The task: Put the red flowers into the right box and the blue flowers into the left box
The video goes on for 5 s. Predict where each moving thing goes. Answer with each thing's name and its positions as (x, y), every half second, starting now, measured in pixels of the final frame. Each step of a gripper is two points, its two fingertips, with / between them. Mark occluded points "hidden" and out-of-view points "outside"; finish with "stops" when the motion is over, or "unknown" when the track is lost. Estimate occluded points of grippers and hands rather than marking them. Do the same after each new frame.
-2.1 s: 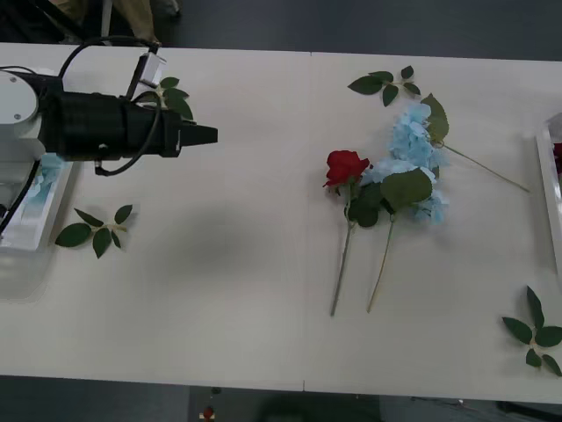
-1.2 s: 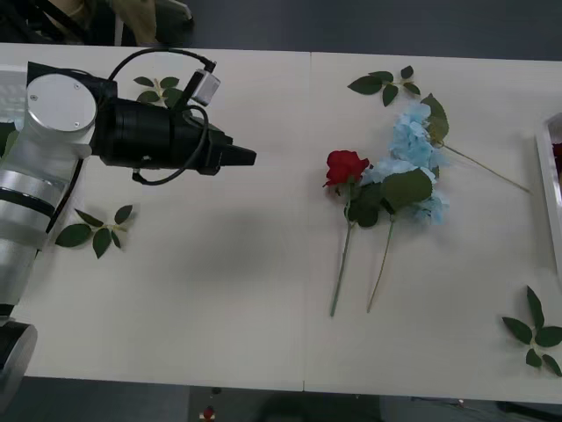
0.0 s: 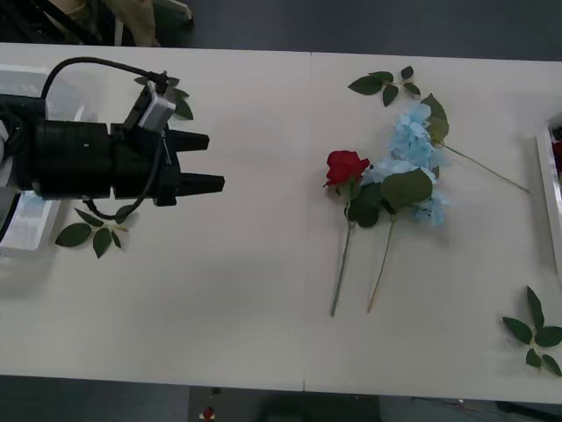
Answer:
blue hydrangea: (430, 138) (430, 138) (430, 138) (430, 138) (430, 138) (430, 138) (430, 138) (430, 138) (431, 138) (450, 125) (490, 94)
robot's left gripper: (221, 180)/(208, 145) (238, 187)/(225, 150) stops
robot's right gripper: (559, 132)/outside (518, 129)/(558, 102) (456, 146)/(490, 117) (443, 151)/(476, 119) (446, 161)/(478, 129) (444, 161)/(477, 129) (449, 167)/(482, 138) (434, 160)/(459, 136) (446, 150)/(446, 150) (457, 150)/(457, 150) (534, 104)/(534, 104)

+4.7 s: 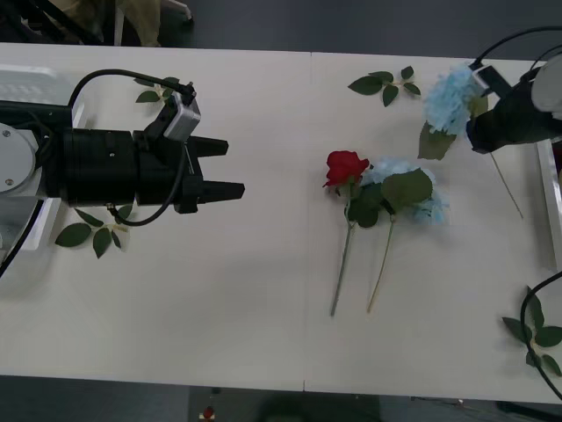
blue hydrangea: (462, 116) (509, 80) (511, 76) (435, 97) (371, 88) (349, 81) (332, 76) (331, 73) (316, 65) (241, 59) (132, 64)
robot's left gripper: (241, 187)/(228, 150) (241, 187)/(227, 150) (241, 187)/(227, 150) (235, 205)/(221, 173) (273, 205)/(259, 177) (298, 192)/(285, 168) (293, 180)/(293, 179) (296, 180)/(296, 180) (290, 178)/(289, 178) (210, 167)/(210, 167) (106, 162)/(106, 162)
robot's right gripper: (481, 132)/(482, 132) (560, 88)/(560, 88) (495, 114)/(496, 113) (389, 137)/(389, 137) (317, 104)/(317, 104) (301, 106)/(301, 106) (300, 102)/(300, 102) (294, 108)/(305, 101) (285, 115)/(312, 97) (337, 159)/(356, 140) (428, 189)/(453, 184)

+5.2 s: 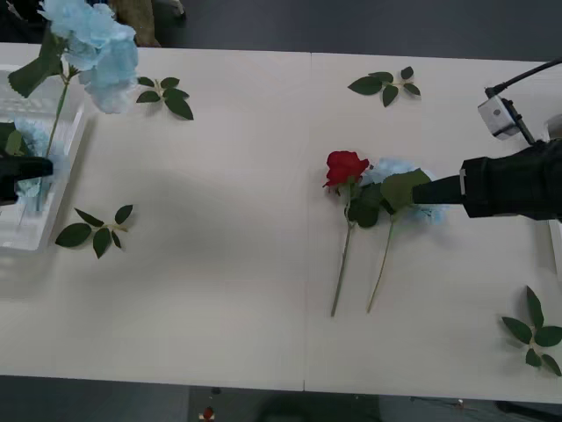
blue hydrangea: (79, 67) (25, 99) (17, 130) (12, 154) (11, 171) (9, 172) (9, 172) (11, 178) stops
blue hydrangea: (401, 202) (401, 202) (401, 202) (401, 202) (401, 202) (401, 202) (401, 202) (400, 203) (397, 205) (403, 191) (419, 163)
white plastic basket: (33, 158) (33, 158) (33, 159) (31, 163) (27, 172) stops
robot's left gripper: (47, 166)/(47, 166) outside outside outside outside outside outside (31, 125)/(2, 102) (127, 140)/(98, 111) (186, 180)/(150, 144) (220, 228)/(189, 185)
robot's right gripper: (414, 195)/(447, 197) (375, 209)/(418, 221) (376, 215)/(421, 233) (383, 204)/(427, 223) (365, 221)/(410, 232) (364, 222)/(408, 233) (368, 221)/(411, 231) (373, 224)/(401, 230) (387, 227)/(387, 227) (386, 211)/(386, 211) (409, 193)/(409, 193)

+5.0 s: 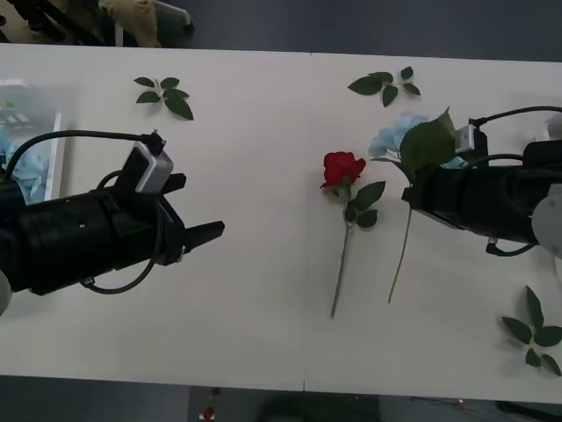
blue hydrangea: (418, 165) (437, 127) (405, 91) (343, 78) (302, 88) (297, 92) (295, 92) (289, 90) (263, 86) (145, 65) (39, 117)
robot's left gripper: (219, 226)/(187, 184) (232, 226)/(202, 196) (230, 197)/(205, 179) (246, 186)/(219, 164) (283, 215)/(256, 188) (296, 232)/(269, 206) (297, 222)/(282, 208) (289, 212)/(289, 212) (261, 205)/(261, 205) (127, 163)/(127, 163) outside
robot's right gripper: (408, 194)/(408, 194) (420, 163)/(420, 163) (381, 131)/(382, 131) (322, 116)/(322, 116) (280, 130)/(281, 130) (281, 131)/(281, 130) (281, 131)/(281, 131) (281, 131)/(282, 131) (269, 134)/(292, 128) (267, 142)/(300, 132) (361, 196)/(392, 188)

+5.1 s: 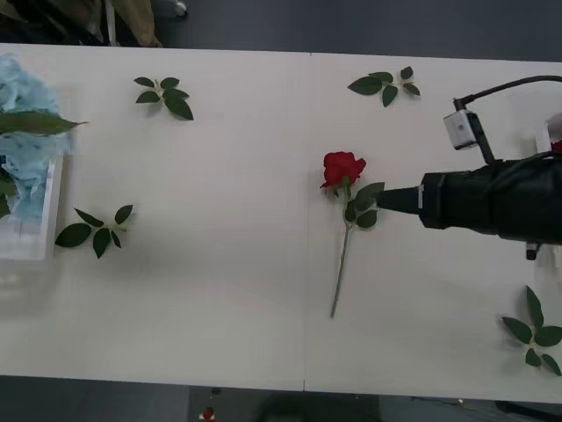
red rose: (349, 206) (349, 206) (349, 206) (349, 206) (349, 206) (349, 206) (349, 206) (348, 206) (345, 207) (342, 207) (376, 188)
robot's left gripper: outside outside outside outside outside outside outside (56, 175)/(26, 152) (149, 195)/(127, 168) (218, 204)/(197, 172) (249, 205)/(226, 167)
robot's right gripper: (381, 197)/(415, 193) (379, 205)/(424, 208) (349, 185)/(397, 190) (343, 193)/(390, 196) (345, 207)/(392, 209) (342, 217)/(387, 216) (322, 218)/(365, 217) (317, 224)/(360, 222) (324, 226)/(350, 224) (338, 227)/(338, 227) (362, 207)/(362, 207)

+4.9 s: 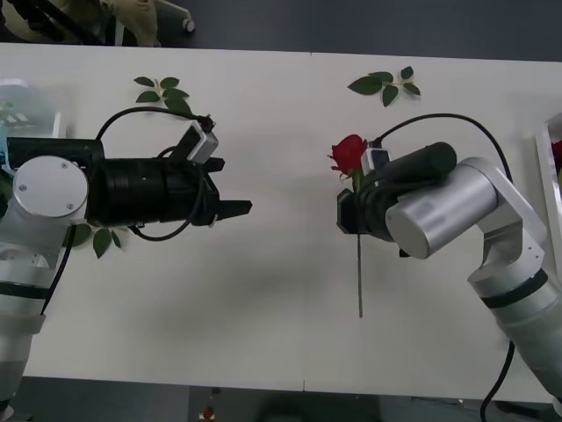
red rose: (357, 194) (454, 160) (517, 140) hidden hidden hidden hidden hidden hidden hidden hidden
robot's left gripper: (248, 204)/(225, 166) (235, 229)/(217, 187) (227, 199)/(205, 158) (222, 181)/(198, 137) (237, 220)/(210, 174) (230, 232)/(202, 183) (251, 222)/(221, 176) (245, 201)/(211, 158) (236, 202)/(201, 166) stops
robot's right gripper: (354, 215)/(354, 215) (428, 178)/(429, 178) (549, 152)/(550, 152) outside outside outside outside outside outside (532, 181)/outside (476, 192)/(520, 175)

